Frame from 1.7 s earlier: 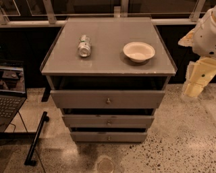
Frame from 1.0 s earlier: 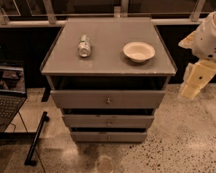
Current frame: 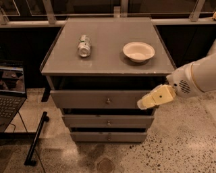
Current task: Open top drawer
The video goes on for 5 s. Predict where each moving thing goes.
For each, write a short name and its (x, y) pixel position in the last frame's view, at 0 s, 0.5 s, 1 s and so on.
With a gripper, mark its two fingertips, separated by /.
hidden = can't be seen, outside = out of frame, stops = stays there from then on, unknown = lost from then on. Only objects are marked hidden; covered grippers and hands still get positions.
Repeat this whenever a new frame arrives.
robot gripper with yellow fingers: (140, 107)/(138, 103) (144, 98)/(143, 94) (148, 89)/(147, 86) (143, 94)/(142, 91) (134, 107)/(135, 104) (133, 116)/(136, 113) (136, 114)/(138, 111) (136, 111)/(139, 108) (139, 106)/(141, 103) (142, 101)/(144, 99) (141, 98)/(143, 95)

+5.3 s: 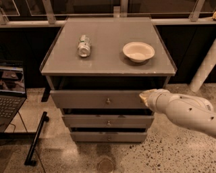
gray wooden drawer with metal knob: (108, 93) (108, 93) (108, 93) (108, 93) (108, 93) (108, 93) (108, 94) (108, 95) (108, 98) stops
robot gripper with yellow fingers: (140, 96)/(142, 94) (139, 91)/(141, 89) (139, 89)/(142, 86) (140, 88)/(142, 85) (140, 88)/(142, 85) (140, 89)/(143, 86) (141, 89)/(143, 87) (141, 91)/(143, 88) (141, 94)/(143, 91) (141, 93)/(143, 90) (139, 90)/(141, 88)

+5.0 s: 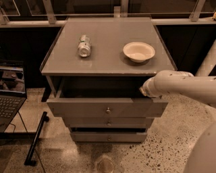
gray wooden drawer with metal knob: (108, 98) (108, 98) (107, 99) (107, 101) (107, 103) (107, 104) (107, 106) (107, 107) (107, 108) (107, 110) (107, 111)
robot gripper with yellow fingers: (139, 90)/(141, 88) (140, 92)/(142, 90) (142, 97)/(144, 94) (145, 100)/(146, 98) (147, 104)/(148, 101) (148, 107)/(149, 104) (148, 109)/(150, 106) (146, 111)/(147, 108) (145, 114)/(146, 111) (145, 118)/(146, 115) (148, 114)/(149, 112)

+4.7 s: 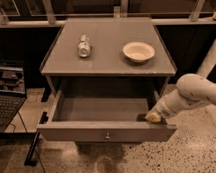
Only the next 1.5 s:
robot gripper with yellow fingers: (145, 119)/(146, 117) (149, 112)/(150, 109) (150, 109)/(151, 107) (149, 109)/(150, 106)

